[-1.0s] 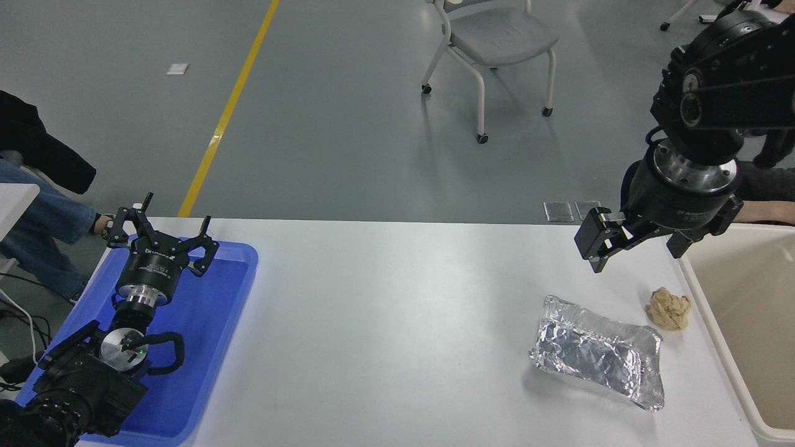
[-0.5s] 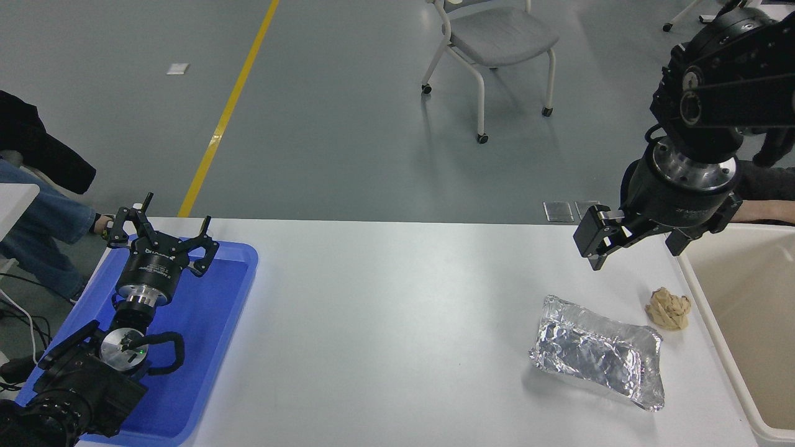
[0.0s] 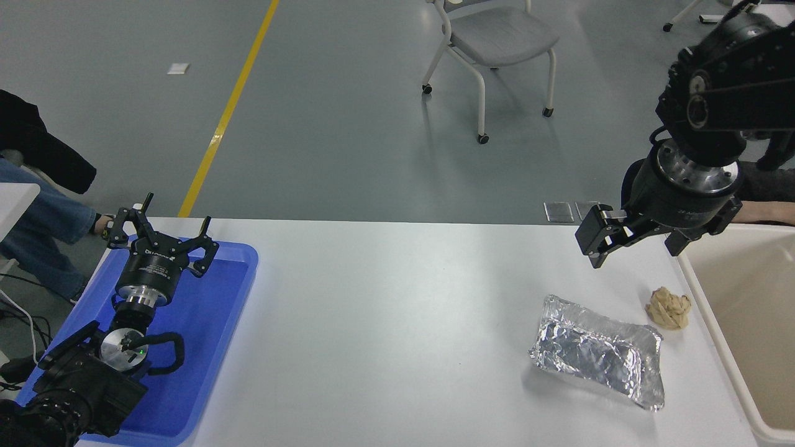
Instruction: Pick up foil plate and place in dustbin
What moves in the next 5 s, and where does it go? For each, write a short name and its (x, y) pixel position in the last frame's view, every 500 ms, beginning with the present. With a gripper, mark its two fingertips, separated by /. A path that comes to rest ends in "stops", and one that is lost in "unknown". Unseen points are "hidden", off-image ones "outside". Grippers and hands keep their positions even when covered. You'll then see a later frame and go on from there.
crumpled foil tray: (598, 351) (598, 351) (598, 351) (598, 351) (598, 351) (598, 351) (592, 353) (600, 329) (647, 283) (685, 260) (705, 247)
robot's right gripper: (602, 261)/(673, 248) (638, 270)/(707, 267) (629, 307)/(690, 310) (610, 341)/(664, 350) (642, 357)/(698, 367) (645, 371)/(660, 373) (643, 373)/(643, 373) (648, 343)/(648, 343) (709, 284)/(709, 284) (757, 253)/(757, 253) (783, 242)/(783, 242)

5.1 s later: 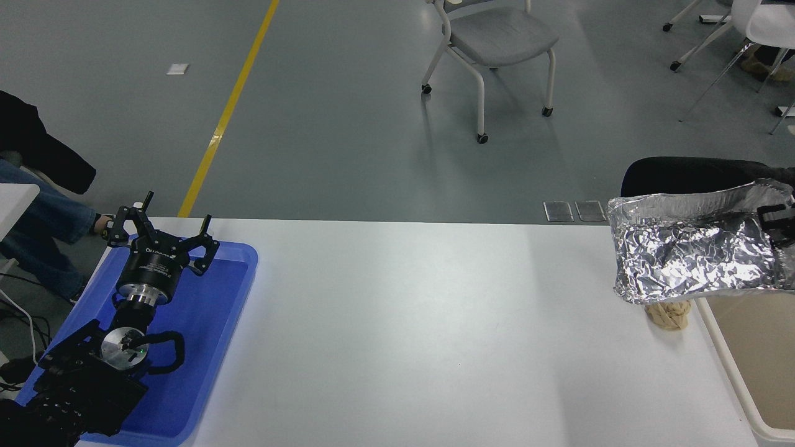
crumpled foil tray: (708, 245) (739, 235) (782, 233) (793, 264) (785, 286) (773, 294) hidden hidden hidden hidden hidden
robot's right gripper: (787, 240)/(787, 240) outside outside outside outside outside outside (769, 281)/outside (652, 270)/(708, 270) (598, 279)/(655, 273) (590, 289)/(651, 282)

